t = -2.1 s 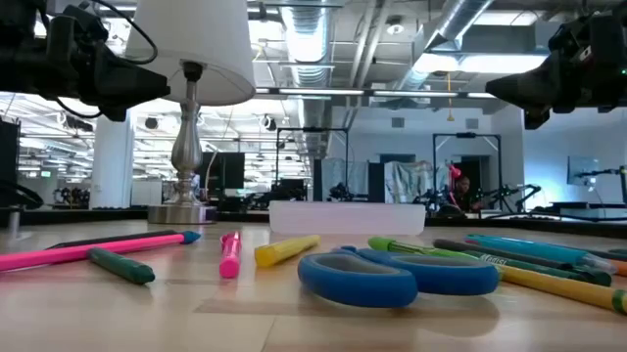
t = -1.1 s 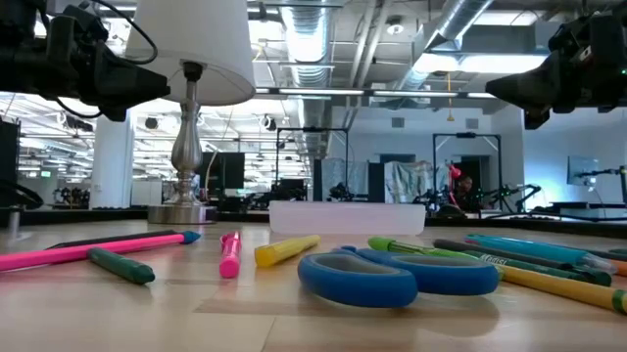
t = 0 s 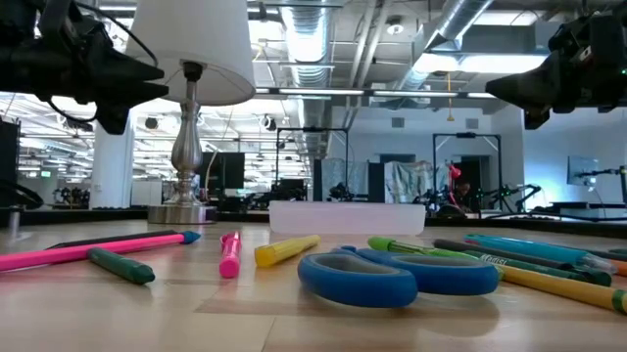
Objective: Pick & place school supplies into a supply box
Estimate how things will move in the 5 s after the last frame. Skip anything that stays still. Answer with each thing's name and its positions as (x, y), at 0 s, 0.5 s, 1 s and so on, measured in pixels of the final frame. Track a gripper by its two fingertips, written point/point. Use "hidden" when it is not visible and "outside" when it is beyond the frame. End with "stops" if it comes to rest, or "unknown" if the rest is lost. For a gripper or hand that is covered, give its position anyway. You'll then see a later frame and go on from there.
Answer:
robot's left gripper: (167, 88)/(163, 75) (168, 89)/(165, 72) (169, 95)/(168, 79) (161, 55)/(153, 34) (153, 10)/outside outside outside outside outside outside outside
robot's right gripper: (485, 90)/(485, 90) (485, 88)/(485, 88) (484, 83)/(484, 83) (494, 31)/(494, 31) outside outside outside (455, 29)/(455, 29) (583, 113)/(583, 113) outside outside

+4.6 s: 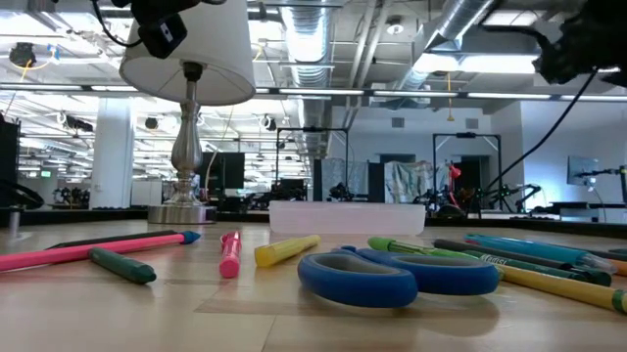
robot's left gripper: outside outside outside (205, 3)/outside (205, 4)/outside (205, 4)/outside (208, 10)/outside (205, 16)/outside (200, 28)/(195, 8) (202, 31)/(197, 11) (198, 41)/(194, 22)

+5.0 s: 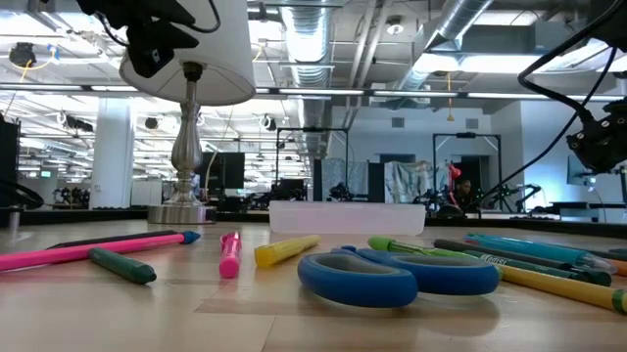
pink crayon: hidden hidden (603, 192) (493, 167) (382, 142) (377, 183) hidden hidden hidden hidden hidden
robot's left gripper: (198, 41)/(194, 22) (197, 53)/(194, 36) (194, 59)/(192, 43) (188, 67)/(187, 51) (190, 71)/(190, 56) (190, 72)/(191, 57) (186, 70)/(187, 53) (138, 66)/(129, 42) (25, 93)/outside outside outside
robot's right gripper: outside outside (614, 190)/(614, 190) (450, 135)/(450, 135) (378, 145)/(378, 145) (380, 187)/(381, 188) (372, 180)/(377, 183) (387, 93)/(390, 98) (436, 44)/(437, 52) (483, 30)/(483, 40) (526, 2)/(525, 16)

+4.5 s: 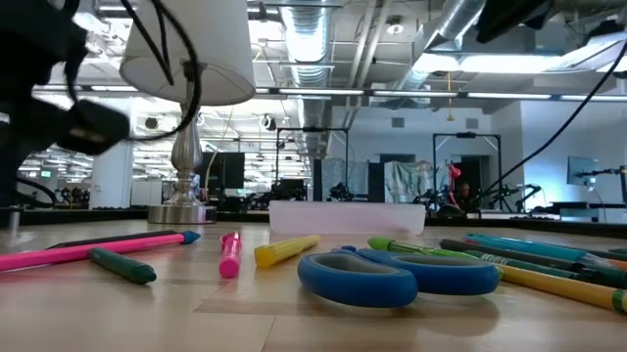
gray pen: hidden hidden hidden hidden hidden (4, 251) (3, 251) (11, 247) (20, 244) (25, 243) (29, 241)
robot's right gripper: (483, 30)/(483, 40) (526, 2)/(525, 16) outside/(542, 5) outside/(542, 9) outside/(543, 13) (545, 12)/(544, 23) (597, 22)/(592, 34) (575, 37)/(576, 47) (581, 51)/(585, 59) (587, 61)/(592, 68) (595, 60)/(598, 68)

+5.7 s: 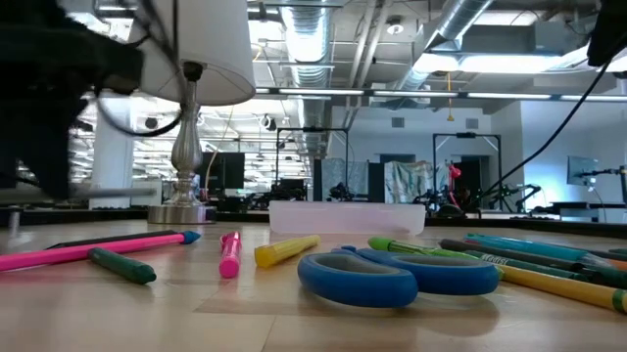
gray pen: (61, 195) (161, 186) (262, 177) (342, 170) hidden hidden hidden hidden hidden hidden hidden
robot's left gripper: (67, 197)/(67, 197) (251, 138)/(251, 138) (324, 158)/(324, 158) (345, 176)/(347, 176) (339, 175)/(342, 174) (328, 82)/(328, 76) (301, 72)/(299, 65) (296, 72)/(294, 65) (295, 68)/(293, 60) stops
robot's right gripper: (595, 57)/(596, 64) (590, 57)/(591, 64) (578, 54)/(580, 62) (574, 55)/(579, 62) (579, 50)/(586, 59) outside outside outside outside outside outside

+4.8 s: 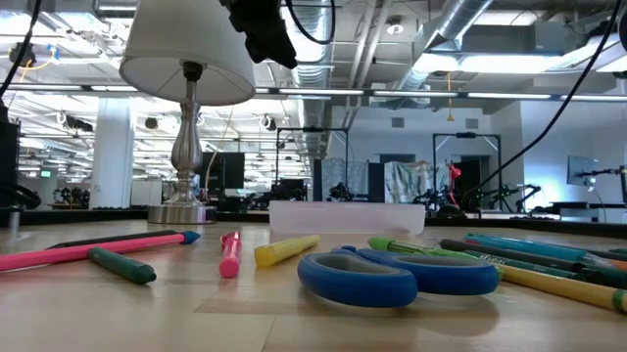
red crayon: hidden hidden hidden hidden hidden hidden (613, 148) (494, 144) (375, 141) hidden hidden
robot's left gripper: (295, 64)/(293, 56) (291, 70)/(290, 63) (286, 75)/(284, 68) (285, 77)/(284, 71) (285, 77)/(284, 71) (282, 82)/(281, 78) (266, 83)/(263, 76) (249, 24)/(247, 14) (214, 21)/(213, 10) (203, 44)/(204, 32) (188, 84)/(193, 73)
robot's right gripper: outside outside outside outside outside outside (625, 152)/(625, 152) (458, 135)/(458, 135) (371, 141)/(371, 141) (370, 177)/(370, 177) (371, 177)/(373, 179)

